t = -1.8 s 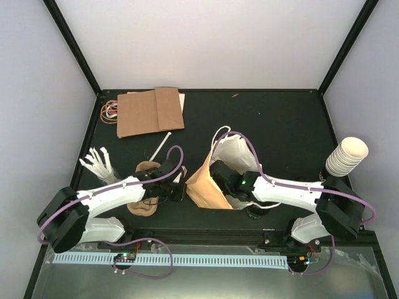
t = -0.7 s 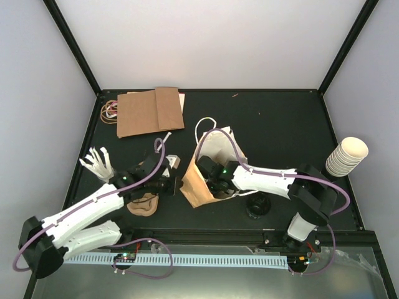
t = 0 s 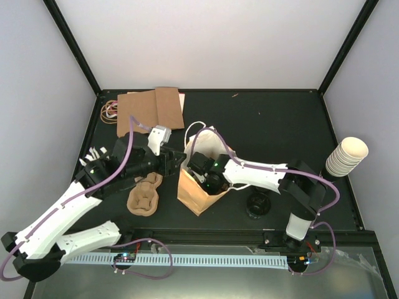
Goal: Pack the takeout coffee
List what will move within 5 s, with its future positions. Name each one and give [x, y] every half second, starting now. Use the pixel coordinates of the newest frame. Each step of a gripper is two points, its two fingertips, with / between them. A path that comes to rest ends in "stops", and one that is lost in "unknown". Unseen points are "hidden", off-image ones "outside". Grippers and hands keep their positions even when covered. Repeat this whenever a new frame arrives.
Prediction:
robot's left gripper: [173, 151]/[186, 156] [175, 150]/[187, 153] [179, 152]/[179, 153] [177, 154]/[177, 154] [177, 154]/[178, 154] [177, 154]/[177, 154] [178, 153]/[178, 153] [178, 152]/[178, 153] [179, 153]/[180, 153] stops
robot's right gripper: [204, 193]/[208, 189] [205, 195]/[208, 191] [206, 196]/[209, 192] [205, 197]/[209, 193] [205, 198]/[208, 194] [204, 199]/[209, 193] [203, 202]/[213, 190] [202, 203]/[215, 188] [202, 200]/[215, 184] [196, 181]/[211, 165] [199, 170]/[214, 155]

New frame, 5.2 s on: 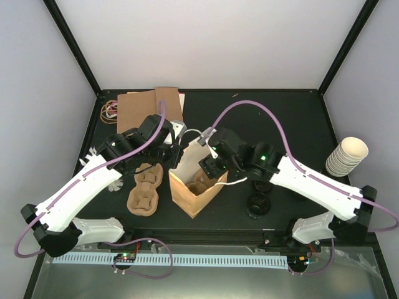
paper bag with white handles: [199, 175] [198, 166] [199, 159] [209, 164] [218, 176] [214, 185] [211, 169] [209, 148] [205, 143] stops
brown pulp cup carrier: [199, 186] [196, 174] [194, 164] [204, 166] [209, 171] hidden [205, 174] [206, 160] [203, 155] stops
robot's left gripper: [181, 153]/[182, 153] [181, 153]/[181, 153] [179, 143]/[180, 143] [194, 155]/[194, 155] [200, 171]/[200, 171] [200, 180]/[200, 180] [189, 151]/[190, 151] [192, 129]/[192, 130] [182, 120]/[192, 122] [161, 117]/[182, 121] [143, 156]/[164, 161]
robot's right gripper: [200, 164]/[217, 150] [211, 143]/[232, 131] [222, 158]/[242, 148] [228, 173]/[247, 164] [236, 191]/[254, 181] [242, 191]/[258, 180] [244, 172]/[266, 165] [247, 147]/[271, 142] [242, 149]/[266, 143] [243, 155]/[268, 149] [243, 172]/[266, 171]

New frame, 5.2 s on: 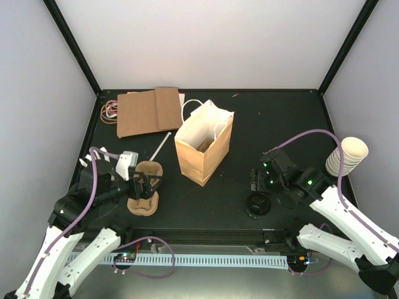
black coffee cup: [257, 205] [257, 205] [257, 205] [257, 205] [254, 205] [249, 202] [239, 196] [233, 192] [234, 192] [236, 192] [237, 192]
robot's left gripper: [144, 174]/[163, 177] [157, 189]/[173, 191] [158, 184]/[176, 186] [156, 177]/[174, 177] [155, 174]/[174, 174] [154, 172]/[173, 174] stops
robot's right gripper: [250, 179]/[268, 180] [258, 187]/[277, 191] [262, 201]/[278, 204] [259, 202]/[275, 204] [260, 204]/[272, 206] [262, 203]/[263, 204] [249, 192]/[250, 193] [243, 189]/[245, 189] [242, 189]/[246, 189] [240, 186]/[252, 186] [243, 175]/[261, 174]

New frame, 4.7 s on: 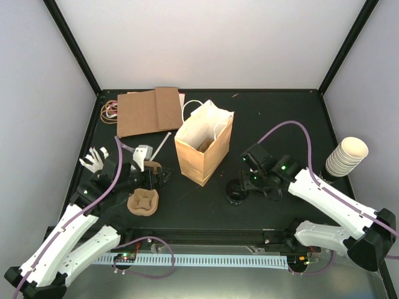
black plastic lid: [262, 184] [262, 184] [262, 184] [262, 184] [262, 184] [262, 184] [262, 183] [261, 179] [257, 178] [247, 185] [239, 188]
robot's left gripper: [153, 169]/[173, 172] [150, 167]/[171, 172] [151, 165]/[172, 172] [153, 166]/[173, 173] [154, 166]/[173, 173] [154, 166]/[174, 173] [154, 166]/[174, 173] [154, 166]/[174, 174] [162, 171]/[180, 178] [185, 189]/[200, 196] [196, 194]/[207, 197]
robot's right gripper: [240, 182]/[255, 181] [248, 171]/[273, 172] [255, 173]/[279, 179] [255, 177]/[277, 183] [253, 181]/[273, 186] [253, 181]/[271, 185] [253, 181]/[271, 185] [255, 173]/[273, 177] [247, 176]/[265, 176] [240, 188]/[259, 184] [237, 192]/[255, 187]

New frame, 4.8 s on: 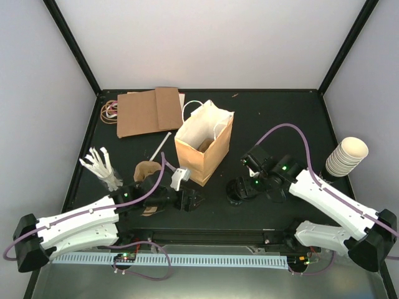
robot's left gripper: [193, 193]/[207, 198] [199, 193]/[209, 196] [201, 193]/[212, 195] [203, 193]/[212, 195] [204, 193]/[213, 195] stops
robot's right gripper: [238, 190]/[256, 186] [235, 193]/[252, 187] [232, 193]/[250, 187] [231, 194]/[249, 187] [229, 190]/[246, 184] stops

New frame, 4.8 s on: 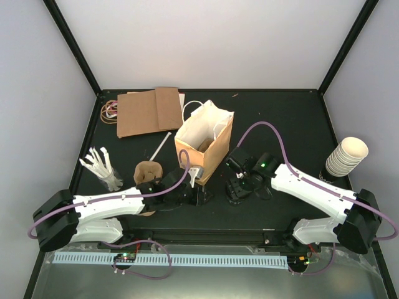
paper bag with white handles: [204, 143] [204, 143] [204, 143] [204, 143] [204, 142] [204, 140] [205, 139] [205, 137] [206, 135] [207, 132] [207, 130]
brown pulp cup carrier: [203, 155] [203, 155] [203, 155] [203, 155] [203, 155] [203, 153] [204, 152] [204, 151] [205, 149] [206, 146] [207, 145]
robot's left gripper: [206, 194]/[214, 195] [208, 193]/[215, 194] [208, 194]/[216, 195] [209, 194]/[217, 195] [209, 194]/[217, 195] [213, 191]/[221, 193] [216, 190]/[223, 191] [217, 189]/[224, 190] [219, 188]/[225, 189] [222, 185]/[228, 186] [224, 185]/[229, 186]

